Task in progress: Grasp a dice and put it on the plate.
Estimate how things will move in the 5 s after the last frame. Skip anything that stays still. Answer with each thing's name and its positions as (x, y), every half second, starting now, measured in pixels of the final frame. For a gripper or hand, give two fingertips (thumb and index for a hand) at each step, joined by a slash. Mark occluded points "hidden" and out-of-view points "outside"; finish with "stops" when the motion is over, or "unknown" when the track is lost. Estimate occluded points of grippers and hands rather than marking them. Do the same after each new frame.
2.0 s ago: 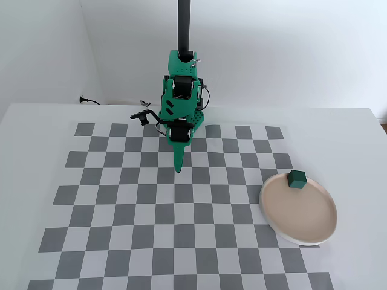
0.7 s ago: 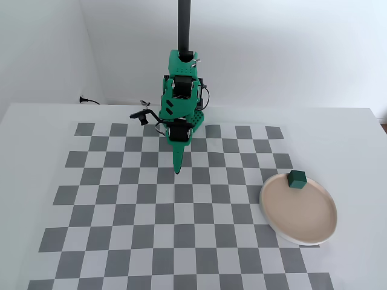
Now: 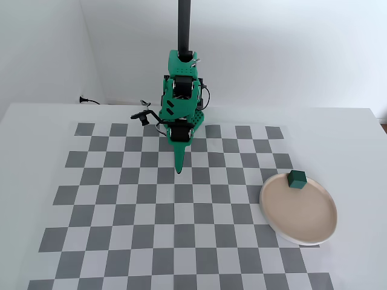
dark green cube dice: (297, 179) (297, 179) (296, 182) (239, 218) (196, 234) (189, 236) stops
human hand: outside (382, 257)/(369, 242) (299, 192)/(294, 179) (236, 231)/(234, 208) (221, 248)/(216, 197) outside outside outside outside outside outside
gripper: (177, 174)/(177, 174) (177, 174)/(177, 174) (177, 174)/(177, 174) (177, 174)/(177, 174) (177, 174)/(177, 174) (177, 174)/(177, 174) (177, 174)/(177, 174) (177, 174)/(177, 174) (177, 174)/(177, 174) (162, 172)/(162, 172) (161, 174)/(161, 174)

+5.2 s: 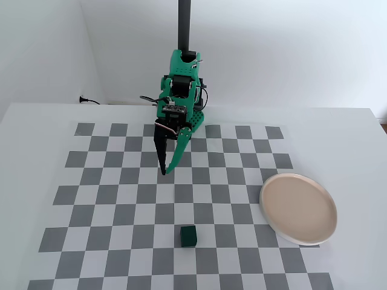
dark green cube dice: (189, 236) (189, 236) (189, 236) (189, 236) (189, 236) (189, 236) (189, 236) (189, 236) (189, 236) hidden (172, 258)
gripper: (164, 175)/(164, 175) (177, 177)/(179, 177) (179, 179)/(201, 179) (176, 186)/(199, 187) (177, 204)/(202, 204) (183, 219)/(211, 219) (176, 226)/(204, 226) (175, 232)/(201, 232) (175, 236)/(189, 236) (174, 235)/(174, 235) (173, 236)/(185, 236)

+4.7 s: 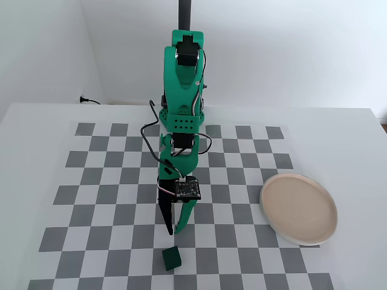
dark green cube dice: (172, 258) (172, 258) (172, 258) (172, 258) (173, 258) (173, 258) (173, 256) (192, 252) (248, 234) (297, 215) (313, 200)
gripper: (173, 235)/(175, 235) (173, 236)/(197, 237) (160, 247)/(196, 251) (161, 251)/(196, 255) (164, 261)/(197, 264) (161, 263)/(186, 266) (162, 263)/(175, 264) (184, 257)/(198, 258) (242, 242)/(255, 239) (291, 224)/(302, 218) (309, 209)/(318, 201)

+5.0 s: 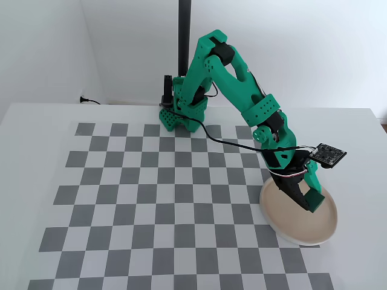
dark green cube dice: (313, 200) (308, 206) (301, 211) stops
gripper: (309, 209)/(318, 201) (304, 215)/(314, 206) (300, 214)/(314, 202) (294, 210)/(310, 199) (261, 192)/(262, 192) (235, 189)/(236, 189) (222, 177)/(222, 177) (208, 173)/(208, 173) (196, 177)/(196, 177) (181, 175)/(181, 175) (180, 172)/(180, 172)

